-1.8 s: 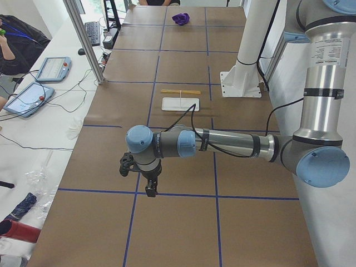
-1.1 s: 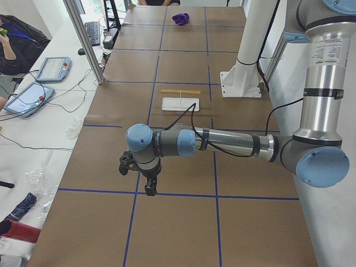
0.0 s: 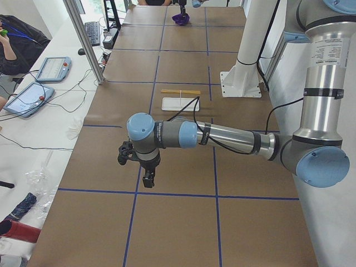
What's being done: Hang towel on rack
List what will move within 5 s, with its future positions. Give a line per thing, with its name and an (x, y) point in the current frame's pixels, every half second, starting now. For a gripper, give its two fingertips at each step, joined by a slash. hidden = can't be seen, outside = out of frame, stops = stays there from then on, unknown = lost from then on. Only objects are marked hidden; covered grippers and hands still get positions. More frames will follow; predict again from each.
purple towel: (181, 19) (179, 19) (177, 19) (161, 19) (146, 19) (137, 22) (142, 30) hidden hidden hidden (161, 47)
robot's left gripper: (152, 185)/(156, 165) (152, 185)/(157, 165) (151, 184)/(155, 164) (147, 180)/(152, 161) (129, 164)/(139, 147) (113, 133)/(121, 116) (118, 91)/(121, 73) (134, 64)/(130, 46) (146, 49)/(141, 32) (151, 44)/(147, 27) (152, 42)/(148, 27)
robot's right gripper: (183, 20)/(181, 16) (182, 21)/(181, 19) (177, 17)/(177, 17) (160, 3)/(160, 3) (139, 3)/(139, 3) (135, 16)/(135, 15) (144, 25)/(144, 25) (149, 32)/(149, 32) (155, 36)/(154, 36) (158, 38)/(157, 37) (159, 38)/(158, 37)

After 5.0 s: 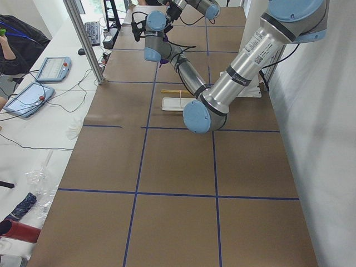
purple towel: (161, 47) (162, 48) (162, 48) (162, 48) (162, 49) (161, 51) (160, 55) (162, 56) (167, 55) (171, 60) (176, 68)
robot's left gripper: (152, 42)/(148, 26) (151, 42)/(148, 28) (150, 37)/(149, 35) (150, 36)/(150, 36) (150, 36)/(149, 36) (149, 36)/(149, 36) (150, 36)/(149, 36) (150, 35)/(150, 34) (159, 30)/(158, 29) (170, 33)/(170, 33) (175, 48)/(175, 47)
robot's right gripper: (159, 38)/(158, 38) (159, 38)/(159, 37) (159, 37)/(159, 37) (159, 37)/(159, 37) (160, 37)/(160, 36) (164, 37)/(159, 33) (170, 32)/(164, 29) (180, 27)/(173, 24) (175, 24)/(171, 19) (173, 18)/(170, 11) (175, 11)/(171, 3)

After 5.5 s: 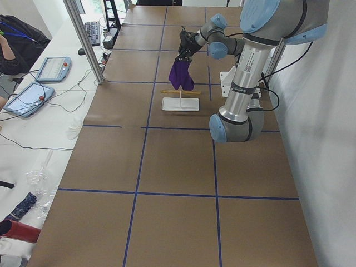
purple towel: (181, 75) (181, 83) (180, 91) (179, 94) stops
robot's left gripper: (176, 61)/(175, 61) (175, 80)/(174, 80) (171, 99)/(171, 98) (171, 108)/(169, 105) (172, 107)/(170, 99) (161, 107)/(162, 101) (140, 116)/(148, 110) (129, 140)/(138, 129) (138, 180)/(145, 162) (161, 198)/(163, 178) (164, 199)/(166, 179)
robot's right gripper: (174, 6)/outside (174, 5)/outside (173, 4)/outside (173, 4)/outside (175, 4)/outside (175, 1)/outside stops

